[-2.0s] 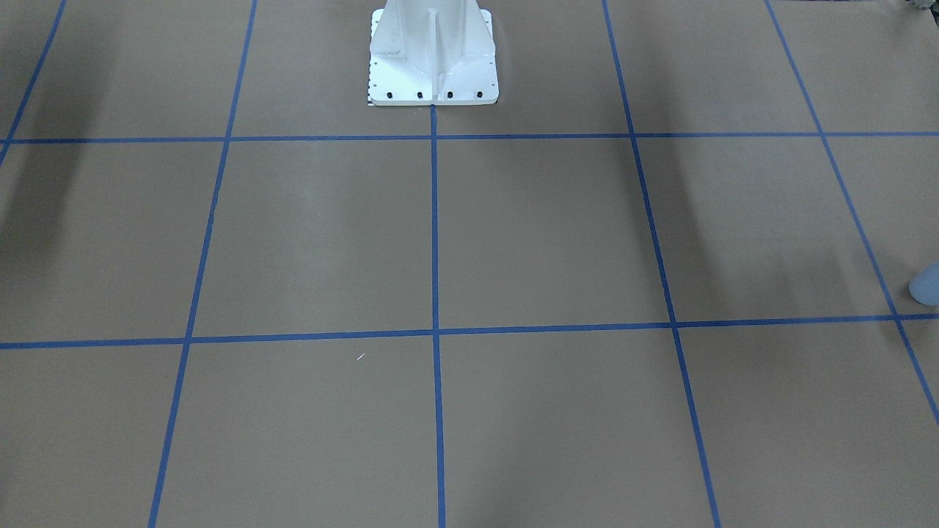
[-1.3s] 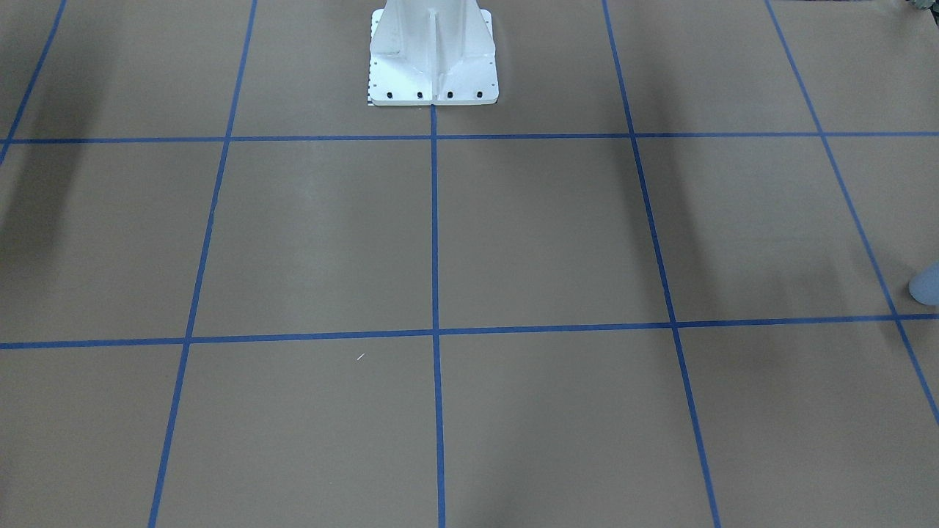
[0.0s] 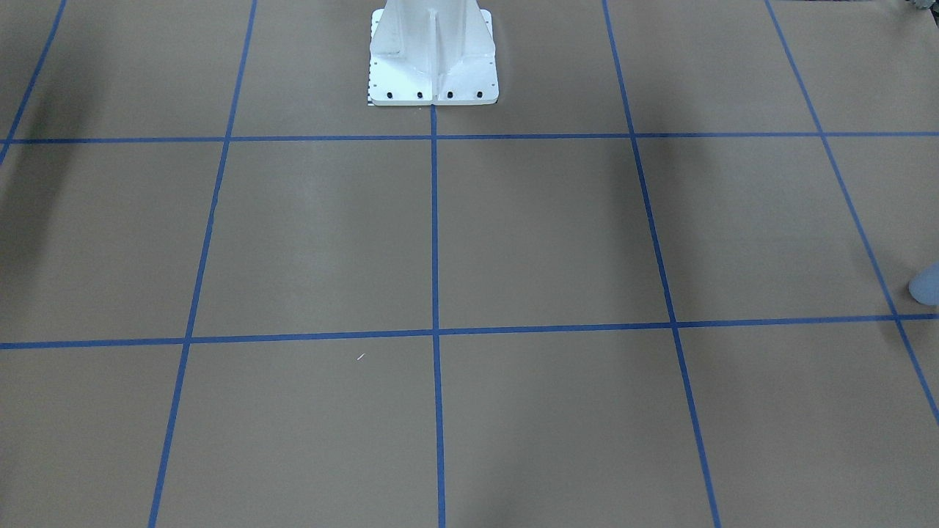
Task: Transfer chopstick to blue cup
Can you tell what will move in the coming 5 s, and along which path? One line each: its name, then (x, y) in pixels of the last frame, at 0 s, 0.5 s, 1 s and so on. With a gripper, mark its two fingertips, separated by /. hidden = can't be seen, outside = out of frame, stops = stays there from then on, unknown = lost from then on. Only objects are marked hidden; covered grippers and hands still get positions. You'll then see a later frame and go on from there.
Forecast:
blue cup: (933, 282) (933, 282) (933, 282) (933, 282) (933, 282) (933, 282) (931, 276) (926, 262) (806, 255) (635, 250) (463, 246)

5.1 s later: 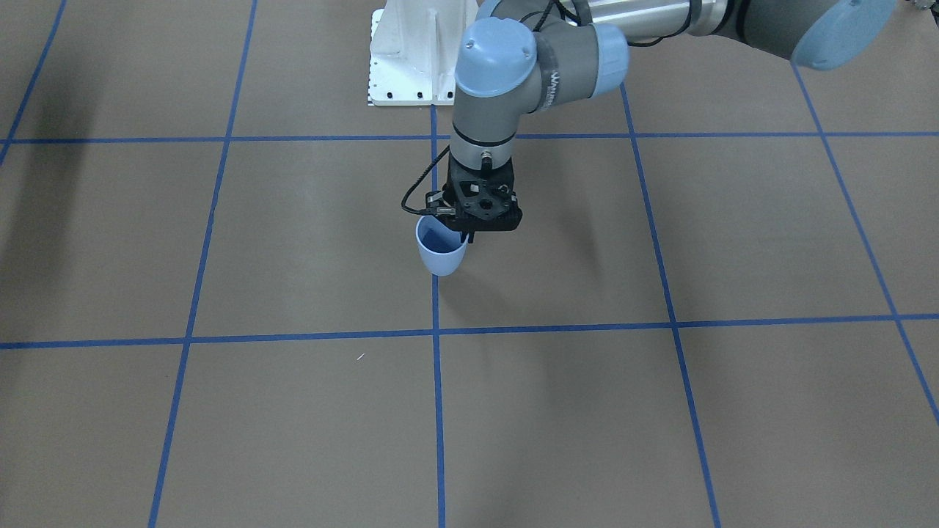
blue cup: (442, 245) (422, 236) stops
right gripper: (462, 241)/(471, 242) (441, 231)/(450, 233) (435, 214)/(462, 217) (430, 196)/(478, 200) (425, 179)/(493, 185) outside outside outside outside outside outside

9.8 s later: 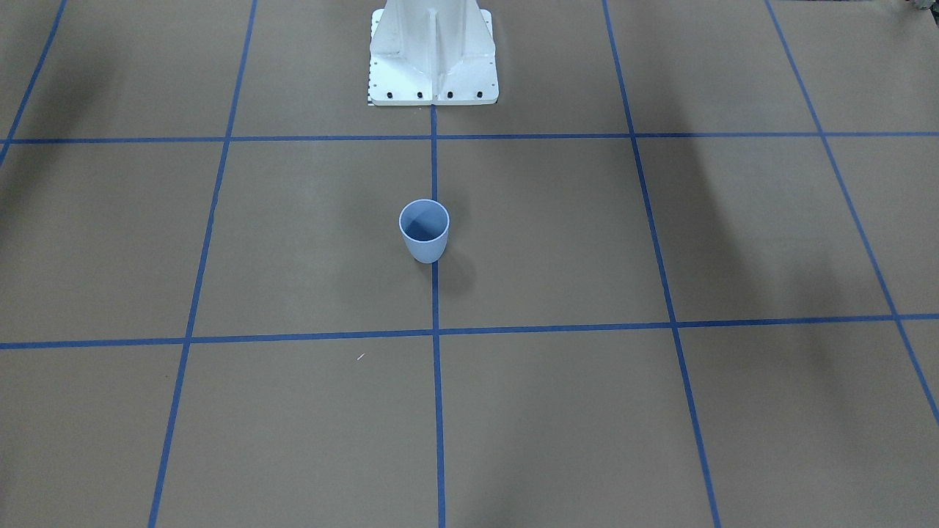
pink chopstick: hidden hidden hidden hidden (205, 208) (258, 204) (354, 194) (369, 188) (385, 181) (390, 188) (393, 197)
left gripper: outside outside outside outside (126, 189)/(126, 175) (185, 183)/(186, 170) (293, 172)/(297, 161) (314, 164)/(318, 153) (336, 155)/(339, 145) (352, 162)/(355, 147) (368, 171)/(371, 151)

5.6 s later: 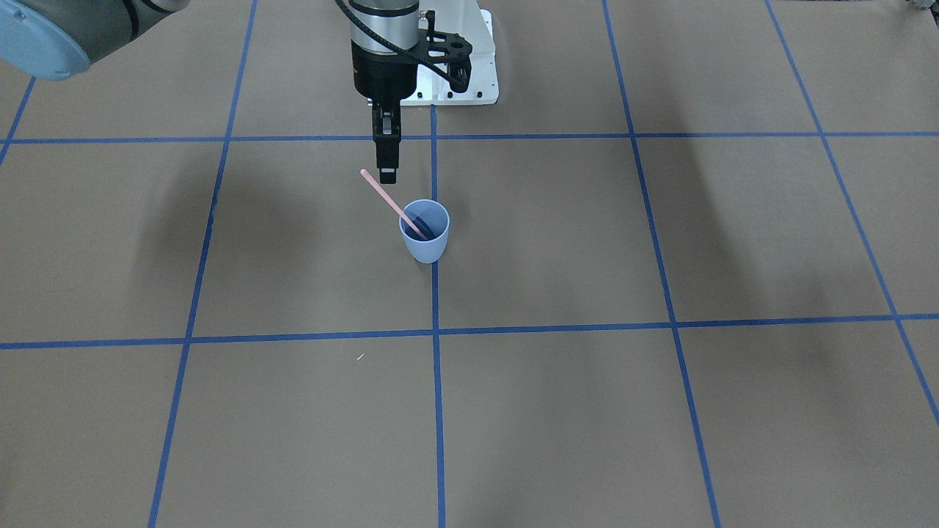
left gripper: (387, 182)/(390, 155) (320, 199)/(337, 162) (274, 211)/(301, 166) outside outside outside outside outside outside outside outside

